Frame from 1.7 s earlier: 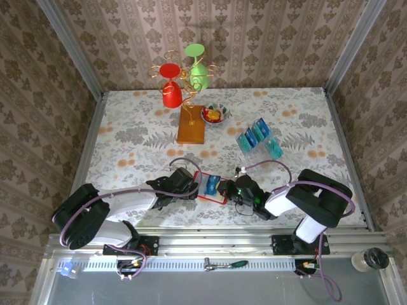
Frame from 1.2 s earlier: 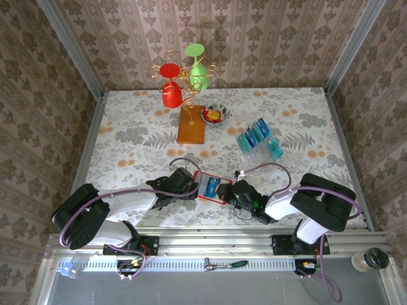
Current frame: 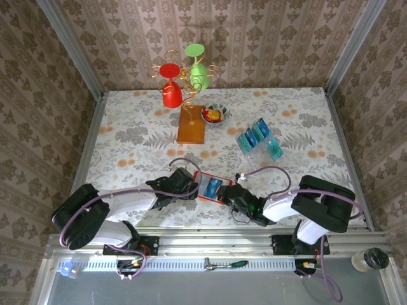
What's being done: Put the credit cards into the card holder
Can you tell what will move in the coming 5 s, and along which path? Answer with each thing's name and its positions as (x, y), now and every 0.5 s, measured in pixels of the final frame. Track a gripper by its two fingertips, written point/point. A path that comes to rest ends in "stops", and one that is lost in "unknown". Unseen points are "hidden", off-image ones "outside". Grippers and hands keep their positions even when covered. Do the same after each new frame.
blue credit card: (213, 188) (212, 188) (212, 188) (212, 188) (211, 188) (212, 189) (210, 188) (208, 188) (206, 187) (203, 187) (202, 186)
robot's left gripper: (171, 185)/(192, 187) (171, 185)/(192, 187) (171, 185)/(192, 187) (171, 185)/(192, 187) (171, 185)/(192, 187) (171, 185)/(192, 187) (171, 185)/(192, 187) (171, 185)/(192, 187) (171, 185)/(192, 187) (170, 185)/(192, 187) (163, 187)/(185, 187)
robot's right gripper: (219, 189)/(219, 189) (217, 188)/(217, 188) (216, 188)/(216, 188) (217, 189)/(217, 189) (216, 189)/(216, 189) (217, 190)/(217, 190) (216, 190)/(216, 190) (216, 189)/(216, 189) (209, 187)/(210, 188) (210, 187)/(215, 188) (207, 185)/(209, 185)

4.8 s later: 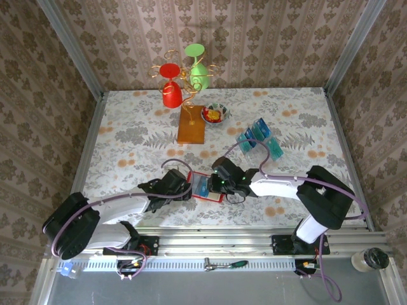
blue credit card: (202, 186) (200, 186) (196, 184) stops
robot's left gripper: (164, 187)/(186, 188) (163, 187)/(184, 187) (163, 187)/(184, 187) (156, 187)/(178, 186) (155, 187)/(177, 185) (155, 186)/(177, 185) (155, 187)/(177, 185) (155, 187)/(177, 185) (155, 183)/(177, 181) (159, 177)/(181, 176) (173, 177)/(195, 177)
robot's right gripper: (210, 185)/(212, 186) (207, 186)/(208, 187) (200, 184)/(201, 184) (203, 180)/(204, 180) (203, 182)/(204, 182) (202, 182)/(202, 182) (200, 181)/(200, 181) (202, 174)/(210, 174) (220, 184)/(230, 183) (226, 178)/(230, 178) (222, 173)/(224, 173)

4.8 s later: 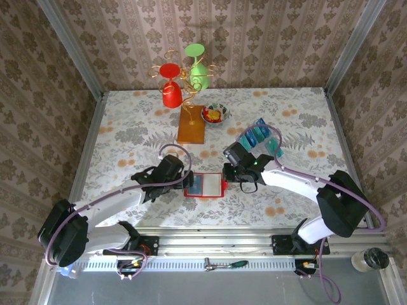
robot's left gripper: (166, 176)/(188, 176) (178, 179)/(200, 181) (181, 178)/(203, 180) (182, 181)/(203, 184) (185, 180)/(205, 184) (185, 182)/(204, 186) (186, 182)/(202, 185) (185, 182)/(205, 187) (186, 182)/(206, 186) (187, 182)/(206, 187) (187, 182)/(203, 186)
robot's right gripper: (226, 174)/(230, 174) (217, 175)/(218, 175) (215, 177)/(216, 177) (211, 177)/(212, 177) (211, 177)/(211, 177) (210, 177)/(211, 177) (210, 174)/(216, 174) (214, 178)/(214, 178) (210, 178)/(210, 178) (210, 178)/(210, 178) (206, 176)/(213, 177)

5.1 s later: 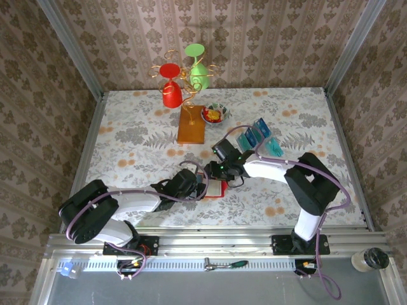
robot's left gripper: (187, 182)/(203, 186) (187, 182)/(202, 186) (186, 182)/(203, 186) (174, 177)/(195, 180) (158, 180)/(179, 179) (155, 180)/(176, 179) (156, 183)/(177, 181) (160, 182)/(181, 181) stops
robot's right gripper: (207, 175)/(215, 176) (211, 177)/(219, 178) (207, 177)/(215, 178) (197, 175)/(212, 179) (182, 174)/(197, 177) (181, 176)/(196, 179) (189, 173)/(199, 175) (197, 179)/(197, 179) (197, 181)/(197, 181) (209, 151)/(217, 153) (235, 139)/(243, 138)

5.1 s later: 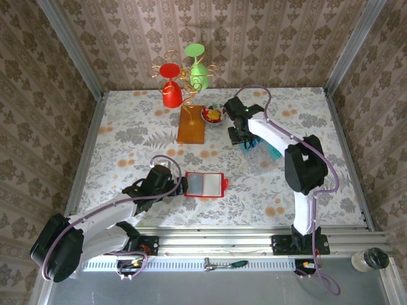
teal credit card: (244, 144) (244, 144) (244, 144) (244, 144) (244, 144) hidden hidden (213, 164) (206, 172) (200, 177) (200, 177)
robot's right gripper: (237, 140)/(245, 138) (241, 141)/(248, 139) (242, 143)/(248, 141) (242, 143)/(247, 141) (242, 142)/(246, 141) (242, 140)/(242, 140) (236, 131)/(236, 131) (211, 168)/(211, 168) (203, 173)/(203, 173) (202, 177)/(202, 177) (201, 177)/(201, 177)

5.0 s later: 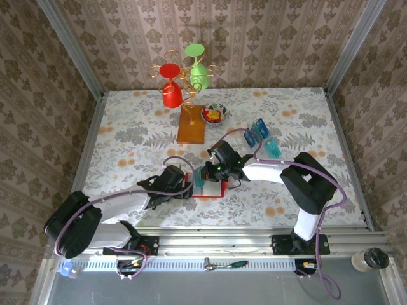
teal credit card: (200, 177) (200, 175) (206, 175) (209, 177) (207, 175) (207, 176) (208, 177) (208, 178) (207, 180) (206, 182) (206, 184)
robot's right gripper: (201, 177)/(201, 177) (202, 175)/(202, 175) (212, 178)/(212, 178) (212, 176)/(212, 176) (210, 174)/(210, 174) (210, 175)/(210, 175) (212, 177)/(212, 177) (211, 178)/(211, 178) (209, 180)/(209, 180) (210, 183)/(210, 183) (209, 185)/(209, 185)

